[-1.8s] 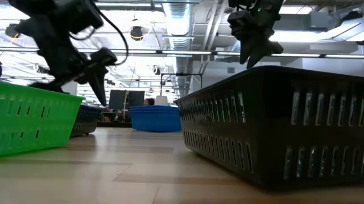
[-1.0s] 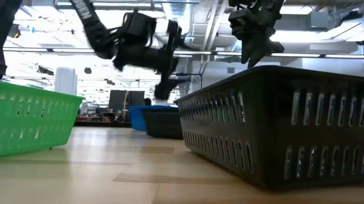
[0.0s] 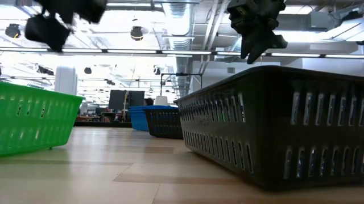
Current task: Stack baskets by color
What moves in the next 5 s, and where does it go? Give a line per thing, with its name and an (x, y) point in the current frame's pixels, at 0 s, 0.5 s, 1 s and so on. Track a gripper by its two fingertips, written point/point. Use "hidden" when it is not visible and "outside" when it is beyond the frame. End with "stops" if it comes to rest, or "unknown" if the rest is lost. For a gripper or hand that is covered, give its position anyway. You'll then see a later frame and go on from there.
green slotted basket: (14, 118) (14, 118) (14, 118) (26, 115) (99, 112) (158, 122) stops
robot's left gripper: (61, 51)/(71, 26) (71, 58)/(68, 39) (17, 29)/outside (6, 131)/outside (147, 129)/(148, 126) (162, 65)/(165, 56) outside outside outside (116, 2)/outside (116, 2)/outside
robot's right gripper: (243, 59)/(249, 64) (244, 59)/(250, 64) (246, 56)/(251, 61) (249, 52)/(253, 58) (250, 53)/(254, 58) (242, 59)/(245, 62) (229, 94)/(223, 95) (234, 113)/(226, 112) (220, 107)/(224, 107) (215, 119)/(220, 119) (223, 118)/(223, 118)

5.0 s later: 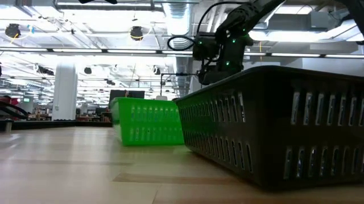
black slotted basket: hidden (224, 97) hidden hidden hidden hidden hidden hidden hidden hidden (270, 123)
black slotted basket: (284, 127) (284, 127) (284, 127) (284, 127) (284, 127) (284, 127) (284, 127) (284, 127) (284, 127) (284, 127) (284, 68)
robot's left gripper: (116, 2)/outside (117, 7)/outside (120, 16)/(123, 10) (121, 21)/(124, 16) (120, 23)/(124, 18) (122, 22)/(126, 16) (122, 21)/(126, 15) (122, 21)/(126, 15) (122, 21)/(126, 10) stops
robot's right gripper: (223, 118)/(223, 118) (236, 84)/(236, 84) (266, 82)/(266, 82) (272, 90)/(272, 90) (271, 93)/(271, 93) (270, 93)/(270, 94) (263, 71)/(271, 77) (254, 42)/(265, 54) (274, 52)/(291, 68) (293, 128)/(311, 134) (304, 131)/(305, 132)

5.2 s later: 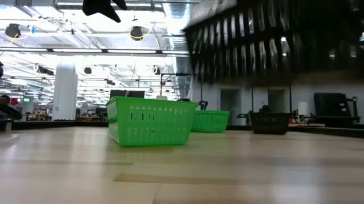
black slotted basket: (284, 39) (265, 25) (264, 67) (269, 96) (271, 108) (269, 115) (269, 118) (270, 121) stops
robot's right gripper: (303, 83)/(303, 83) (276, 31)/(276, 31) (274, 70)/(274, 70) (278, 102)/(279, 102) (280, 109)/(282, 110) (276, 112)/(284, 114) (263, 82)/(274, 88) (262, 84)/(272, 89) (237, 69)/(247, 78) (217, 86)/(228, 93) (184, 88)/(200, 95)

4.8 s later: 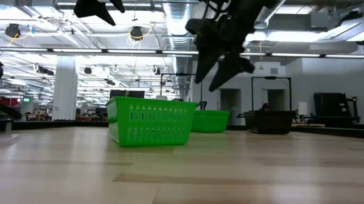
green slotted basket: (152, 122) (161, 122) (169, 122) (174, 104) (197, 62) (203, 69) (203, 90) (203, 98) (204, 98) (205, 99) (205, 105)
robot's right gripper: (199, 84)/(212, 92) (171, 98)/(187, 104) (172, 118)/(185, 122) (183, 114)/(184, 114) (199, 56)/(199, 56) (210, 78)/(210, 79) (205, 98)/(205, 98) (204, 98)/(204, 98) (205, 99)/(205, 99) stops

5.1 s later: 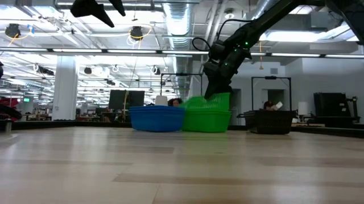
green slotted basket: (205, 106) (205, 107) (204, 107) (204, 107) (204, 107) (205, 106) (207, 105) (209, 114) (210, 118) stops
robot's left gripper: (115, 27)/(124, 17) (115, 27)/(124, 17) (115, 27)/(124, 17) (114, 27)/(124, 17) (115, 27)/(124, 17) (114, 27)/(124, 17) (114, 27)/(124, 17) (114, 27)/(124, 17) (114, 27)/(124, 17) (115, 26)/(125, 16) (124, 21)/(132, 9)
robot's right gripper: (205, 98)/(207, 101) (204, 88)/(207, 91) (212, 105)/(215, 106) (211, 92)/(213, 93) (209, 96)/(213, 97) (213, 100)/(214, 100) (213, 97)/(213, 98) (214, 102)/(216, 103) (206, 86)/(210, 91) (209, 18)/(211, 25) outside

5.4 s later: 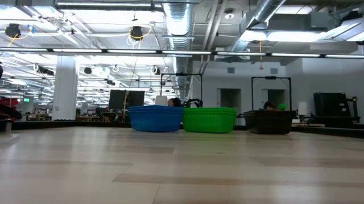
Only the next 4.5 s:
robot's left gripper: outside outside (103, 1)/outside (108, 19)/(104, 0) (109, 29)/(105, 11) (109, 39)/(106, 22) (109, 49)/(107, 35) (107, 59)/(106, 45) (105, 36)/(97, 19) (94, 23)/(85, 6)
robot's right gripper: outside outside outside outside outside outside/(295, 10) (307, 3)/(290, 21) (308, 20)/(291, 35) (309, 7)/(292, 24) outside/(295, 3)

